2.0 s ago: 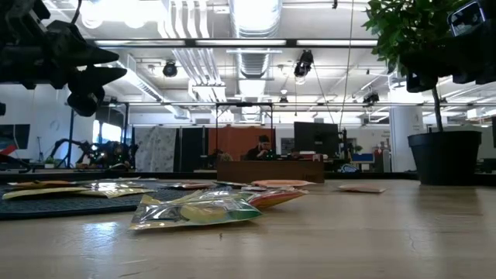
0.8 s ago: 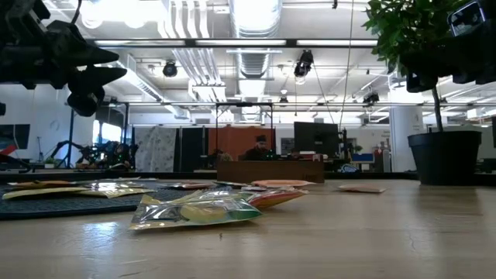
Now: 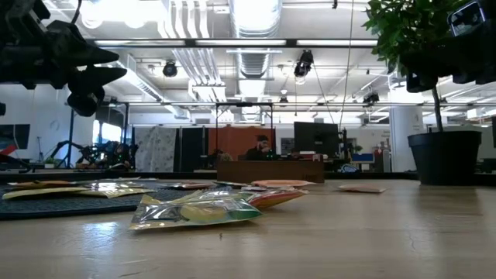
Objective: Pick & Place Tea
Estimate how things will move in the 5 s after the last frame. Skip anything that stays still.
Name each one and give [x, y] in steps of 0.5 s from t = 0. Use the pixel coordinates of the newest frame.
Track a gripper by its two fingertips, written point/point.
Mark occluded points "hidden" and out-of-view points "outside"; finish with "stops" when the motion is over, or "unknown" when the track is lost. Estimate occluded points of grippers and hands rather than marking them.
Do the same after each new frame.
robot's right gripper: [419, 49]/[401, 59] [419, 49]/[401, 58] [419, 49]/[401, 59] [419, 49]/[401, 58] [419, 49]/[401, 58] [419, 49]/[401, 59] [419, 49]/[401, 59] [419, 49]/[401, 58] [411, 48]/[397, 67] [386, 61]/[385, 82] [374, 57]/[373, 76]

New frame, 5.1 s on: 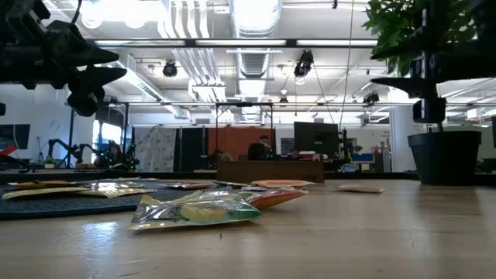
robot's left gripper: [126, 83]/[121, 71] [126, 83]/[121, 71] [126, 83]/[121, 71] [126, 83]/[121, 71] [126, 83]/[121, 71] [126, 84]/[121, 72] [133, 59]/[130, 43] [152, 61]/[152, 46] [207, 80]/[211, 70] [260, 105]/[265, 96] [281, 133]/[286, 125]
robot's right gripper: [368, 60]/[369, 80] [376, 105]/[384, 121] [397, 137]/[392, 145] [372, 161]/[366, 151] [368, 177]/[369, 165] [379, 151]/[398, 154] [375, 143]/[404, 160] [376, 169]/[406, 182] [365, 164]/[390, 175] [372, 179]/[380, 182] [369, 196]/[370, 196]

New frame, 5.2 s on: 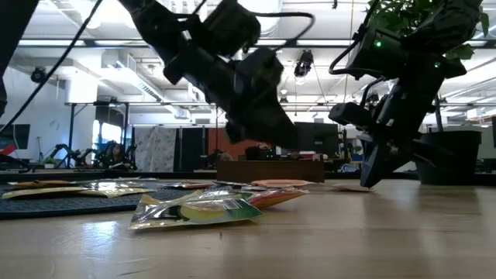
orange and white tea packet: [351, 188] [346, 188] [337, 188] [332, 188] [323, 188] [310, 188] [308, 182] [296, 149] [259, 85] [246, 25] hidden
orange tea packet: [282, 184] [282, 184] [277, 182] [272, 182] [269, 181] [266, 182] [263, 182] stops
robot's left gripper: [293, 144]/[297, 136] [300, 160]/[307, 155] [293, 181]/[304, 168] [288, 185]/[300, 174] [287, 185]/[299, 174] [287, 187]/[299, 177] [286, 187]/[290, 184] [288, 136]/[288, 136] [237, 77]/[237, 77] [231, 8]/[231, 8] outside
robot's right gripper: [368, 196]/[369, 196] [363, 194]/[364, 195] [352, 190]/[353, 191] [347, 187]/[348, 188] [339, 184]/[340, 185] [322, 194]/[323, 195] [322, 189]/[323, 190] [310, 130]/[310, 131] [290, 67]/[293, 74] [276, 26]/[277, 43] outside/[266, 16]

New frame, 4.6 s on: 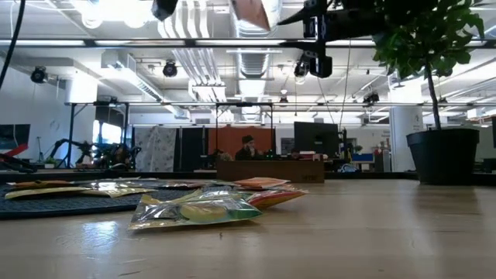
orange and white tea packet: [250, 9] hidden hidden hidden hidden hidden hidden hidden [257, 8] [248, 5] [239, 2]
robot's left gripper: outside outside outside outside outside outside outside outside [215, 1]/outside outside outside
robot's right gripper: [276, 24]/[278, 42] outside/[263, 7] outside outside outside outside outside outside [248, 9]/[248, 10] outside outside

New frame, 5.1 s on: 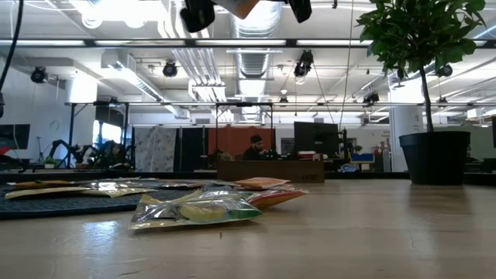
orange and white tea packet: [238, 1] [239, 2] [241, 5] [232, 52] [230, 123] [238, 145] [236, 161] stops
robot's left gripper: [230, 1]/outside [229, 10]/outside [229, 9]/[229, 9] [217, 47]/[217, 47] [215, 119]/[215, 119] [230, 133]/[230, 133] [228, 151]/[228, 151] [231, 150]/[231, 150] [233, 148]/[234, 149] [228, 140]/[229, 143] [215, 111]/[218, 108]
robot's right gripper: outside [234, 0]/[234, 0] [235, 7]/[236, 8] [248, 20]/[261, 37] [278, 19]/[293, 38] [288, 29]/[302, 46] [293, 35]/[307, 51] [294, 37]/[308, 52] [294, 40]/[309, 55] [294, 40]/[309, 55] [293, 45]/[307, 60]

